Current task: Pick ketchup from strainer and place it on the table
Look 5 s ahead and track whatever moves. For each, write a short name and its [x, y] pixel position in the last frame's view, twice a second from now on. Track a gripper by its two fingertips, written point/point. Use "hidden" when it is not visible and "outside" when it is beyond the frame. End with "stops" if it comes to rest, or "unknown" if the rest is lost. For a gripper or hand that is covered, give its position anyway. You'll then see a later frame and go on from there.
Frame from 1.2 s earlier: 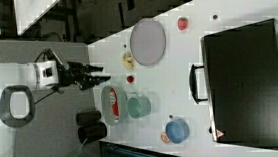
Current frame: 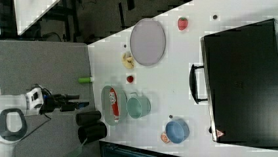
red ketchup bottle: [114, 104] [114, 104] [114, 104] [114, 104] [114, 104] [114, 106] [107, 110] [94, 111] [103, 105] [125, 95] [147, 86]
black robot gripper: [79, 97]/[89, 104] [87, 104]/[94, 109] [95, 109]/[99, 112] [103, 106]/[104, 109] [110, 104]/[110, 106] [116, 104]/[113, 105] [111, 109]/[105, 110] [96, 108]/[91, 109] [105, 103]/[100, 104] [127, 94]/[123, 96] [149, 85]/[145, 87]

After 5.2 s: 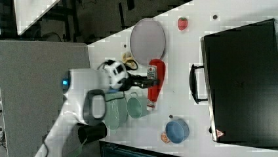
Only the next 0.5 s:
red ketchup bottle: [156, 82] [160, 87]
black robot gripper: [158, 82]/[154, 84] [163, 87]/[159, 88]

